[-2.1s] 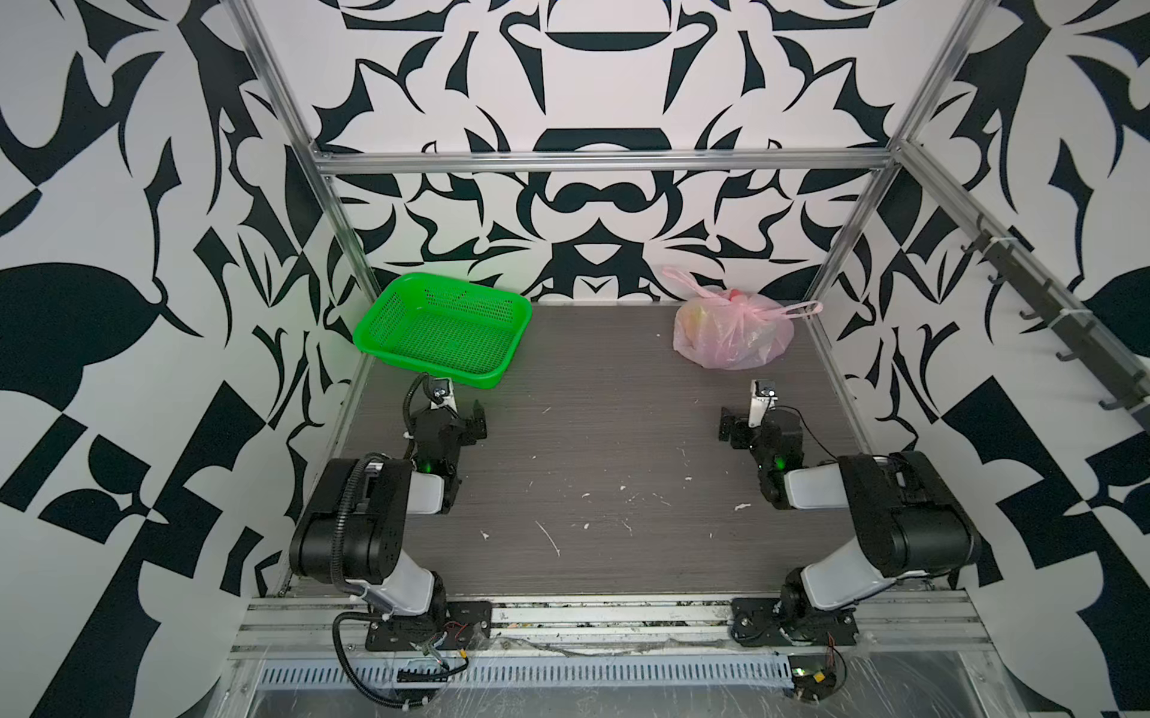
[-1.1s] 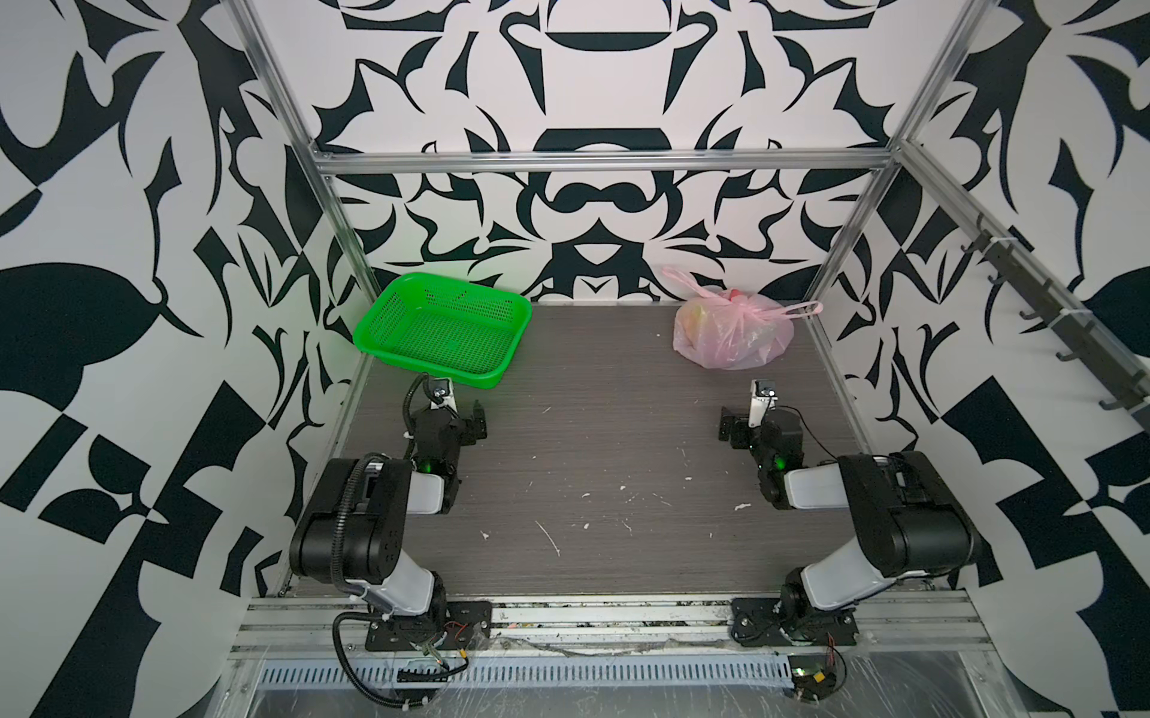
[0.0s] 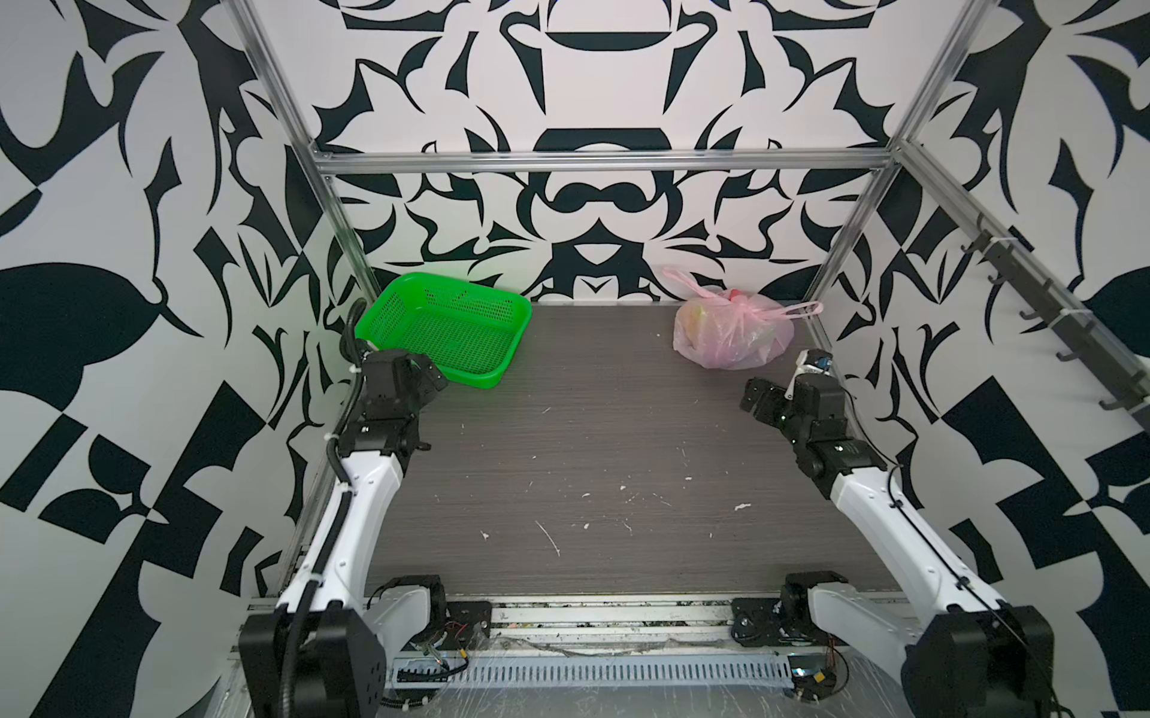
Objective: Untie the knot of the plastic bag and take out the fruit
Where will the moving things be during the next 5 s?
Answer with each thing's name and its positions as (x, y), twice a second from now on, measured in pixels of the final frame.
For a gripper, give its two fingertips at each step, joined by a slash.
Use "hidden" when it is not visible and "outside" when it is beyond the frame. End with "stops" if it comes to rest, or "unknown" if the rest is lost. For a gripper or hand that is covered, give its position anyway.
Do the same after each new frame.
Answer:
green plastic basket: (444, 328) (444, 328) (444, 328) (448, 330) (469, 339) (501, 379) (575, 422) (649, 465) (659, 470) stops
robot's left gripper: (385, 395)/(426, 364) (420, 404)/(452, 370) (436, 386)/(455, 359) (442, 376)/(450, 364) (448, 383)/(451, 378) (476, 423)/(481, 419) (539, 464)/(545, 462) (583, 487)/(589, 486) (593, 493)/(599, 492) (590, 494)/(598, 492) (576, 492)/(601, 488)
robot's right gripper: (747, 383)/(792, 401) (708, 387)/(752, 394) (701, 393)/(741, 397) (696, 399)/(733, 402) (690, 397)/(725, 399) (695, 394)/(730, 396) (701, 380)/(738, 385) (726, 377)/(765, 386) (728, 378)/(766, 388) (722, 379)/(759, 388) (718, 379)/(756, 389)

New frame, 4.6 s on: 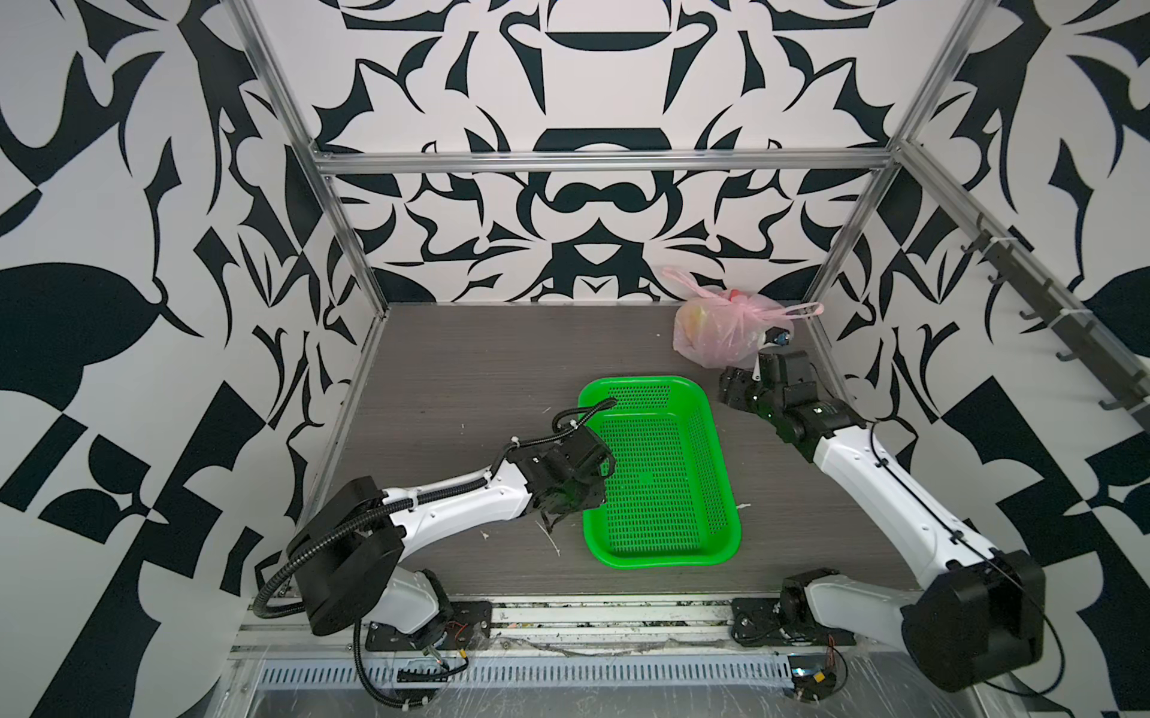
pink plastic bag of fruit: (733, 328) (733, 328) (733, 328) (733, 328) (733, 328) (733, 328) (733, 329) (733, 330) (718, 331) (652, 339) (558, 375)
robot's left gripper: (587, 495)/(597, 492) (576, 490)/(601, 487) (578, 473)/(608, 471) (548, 448)/(585, 447) (505, 430)/(544, 424) (501, 428)/(540, 421) (501, 429)/(539, 421) (503, 425)/(538, 416) (500, 426)/(534, 416) (480, 424)/(512, 409) (418, 418)/(445, 392)
robot's right gripper: (721, 379)/(758, 388) (718, 379)/(755, 389) (716, 379)/(754, 389) (705, 371)/(742, 379) (697, 325)/(734, 330) (693, 298)/(731, 301) (688, 291)/(725, 288) (689, 285)/(712, 282) (692, 287)/(692, 287) (601, 302)/(601, 302) (492, 360)/(493, 360)

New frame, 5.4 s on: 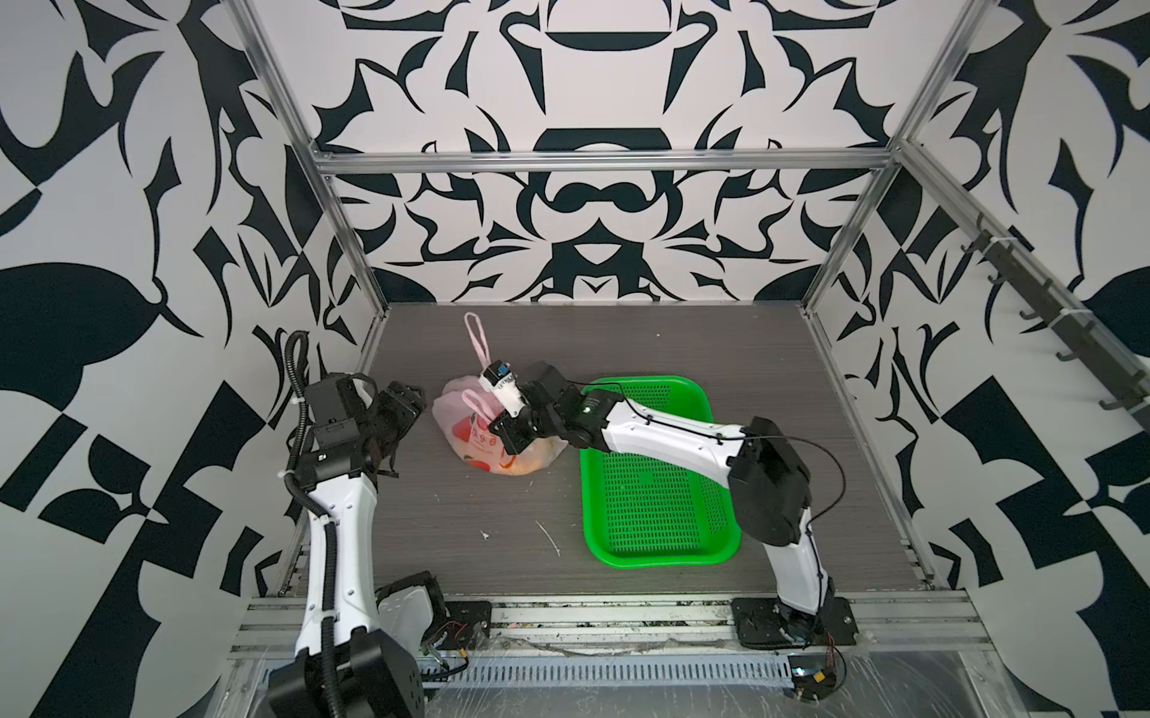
robot's left gripper: (404, 417)/(423, 390) (423, 421)/(442, 396) (434, 451)/(459, 428) (446, 459)/(478, 444) (449, 444)/(483, 435) (458, 441)/(490, 433) (463, 446)/(490, 440) (476, 439)/(481, 437) (479, 440)/(479, 440) (474, 440)/(474, 440) (461, 443)/(469, 440)
robot's right gripper: (492, 428)/(493, 428) (518, 447)/(531, 437) (544, 427)/(562, 407) (536, 412)/(552, 391) (533, 406)/(546, 383) (525, 419)/(536, 396) (524, 421)/(534, 399) (521, 423)/(532, 402) (513, 429)/(522, 409) (516, 425)/(516, 425) (523, 411)/(523, 410)

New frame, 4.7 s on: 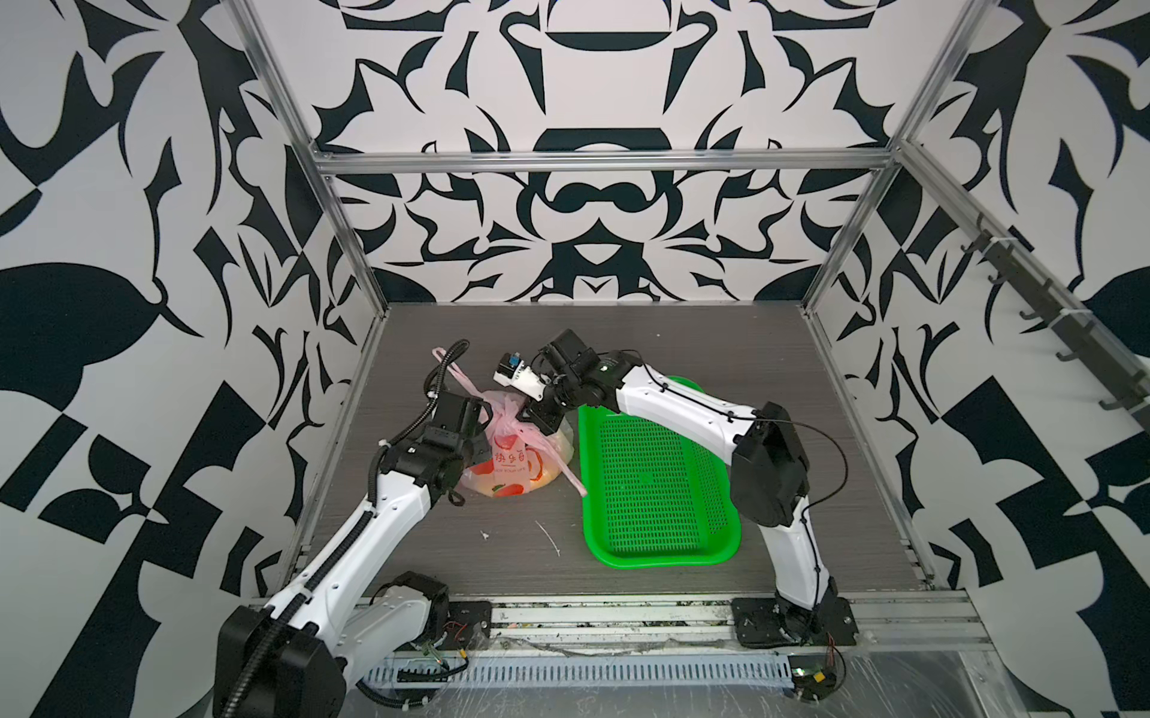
robot's left gripper: (465, 442)/(465, 441) (457, 431)/(490, 424) (458, 420)/(501, 421) (461, 414)/(490, 417) (462, 414)/(489, 417) (476, 414)/(482, 415) (460, 419)/(460, 419) (426, 439)/(427, 439) (417, 446)/(418, 446) (431, 437)/(432, 436) (434, 437)/(434, 436)
robot's right gripper: (520, 417)/(520, 416) (522, 412)/(522, 412) (520, 414)/(521, 414) (519, 414)/(520, 414) (520, 414)/(520, 414) (520, 415)/(520, 415) (519, 414)/(519, 413) (541, 397)/(541, 397) (559, 381)/(559, 381) (533, 412)/(548, 392) (519, 424)/(537, 399)

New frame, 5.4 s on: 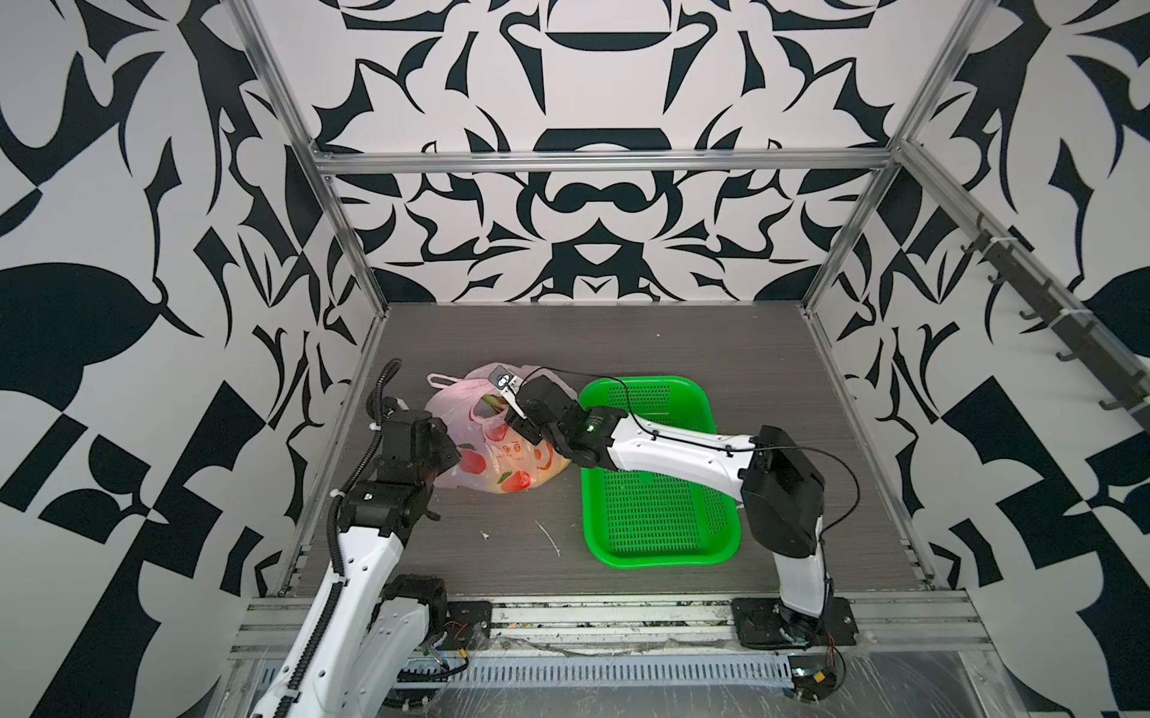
robot's left gripper: (435, 441)/(435, 441) (433, 444)/(434, 443) (428, 445)/(428, 444) (422, 446)/(442, 433) (428, 419)/(477, 403) (436, 402)/(488, 401) (447, 380)/(484, 379) (456, 373)/(467, 372) (449, 391)/(455, 389) (455, 392)/(461, 390) (448, 402)/(453, 399)
robot's right gripper: (512, 406)/(532, 383) (512, 390)/(533, 370) (545, 361)/(567, 348) (550, 370)/(566, 359) (543, 378)/(564, 362) (540, 380)/(561, 364) (540, 382)/(561, 367) (540, 382)/(560, 367) (532, 389)/(554, 370) (512, 381)/(535, 359) (526, 368)/(541, 357)

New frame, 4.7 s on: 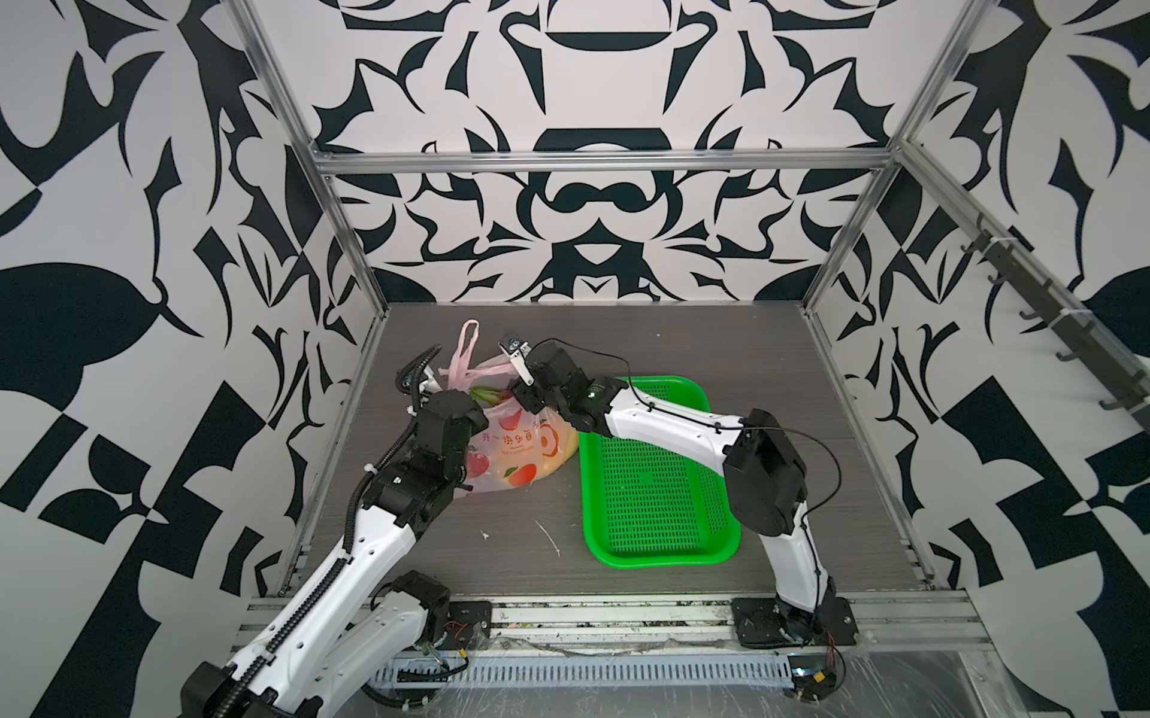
robot's left gripper: (452, 395)/(457, 392) (444, 408)/(449, 404) (450, 425)/(452, 423) (458, 445)/(459, 445) (470, 458)/(471, 458) (472, 458)/(473, 457) (469, 464)/(470, 463) (469, 473)/(469, 473) (467, 476)/(468, 476) (465, 487)/(466, 487) (465, 486)/(465, 486)
robot's right gripper: (513, 381)/(536, 360) (542, 357)/(548, 353) (557, 382)/(560, 380) (567, 430)/(580, 421) (564, 442)/(582, 428) (557, 468)/(563, 463) (529, 446)/(534, 443) (526, 444)/(530, 441) (536, 481)/(539, 479) (533, 473)/(542, 466) (520, 445)/(538, 435)

